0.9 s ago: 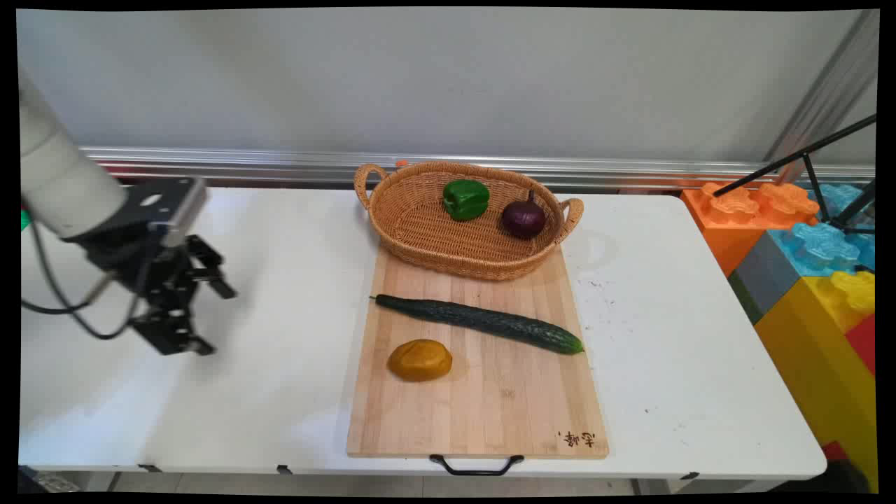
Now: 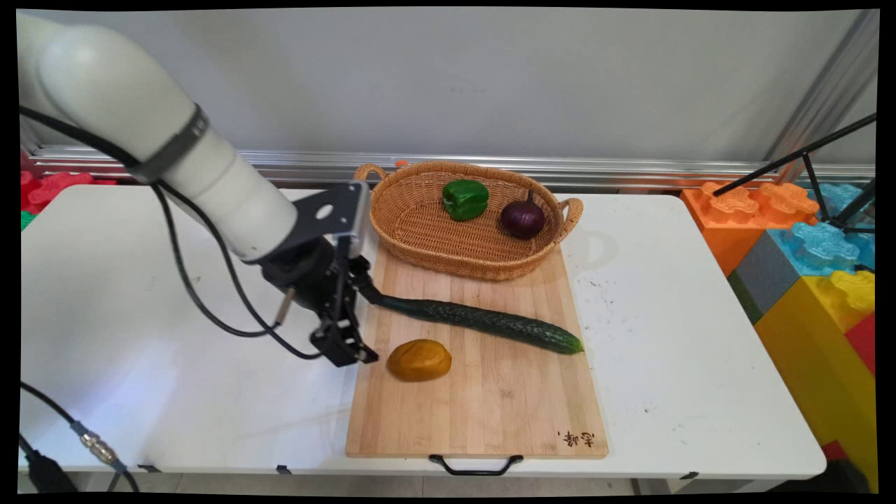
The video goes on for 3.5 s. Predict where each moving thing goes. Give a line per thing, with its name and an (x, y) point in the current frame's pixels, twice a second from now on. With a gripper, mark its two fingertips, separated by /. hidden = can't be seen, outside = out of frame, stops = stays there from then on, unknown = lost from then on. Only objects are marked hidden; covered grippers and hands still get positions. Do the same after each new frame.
yellow-brown potato: (420, 360) (420, 360) (420, 360) (423, 357) (437, 311) (455, 243) (473, 198) (488, 214)
black robot gripper: (377, 358)/(382, 300) (399, 380)/(403, 321) (416, 391)/(416, 333) (427, 378)/(424, 336) (444, 330)/(438, 294) (463, 265)/(454, 229) (481, 221)/(470, 185) (493, 234)/(483, 203)

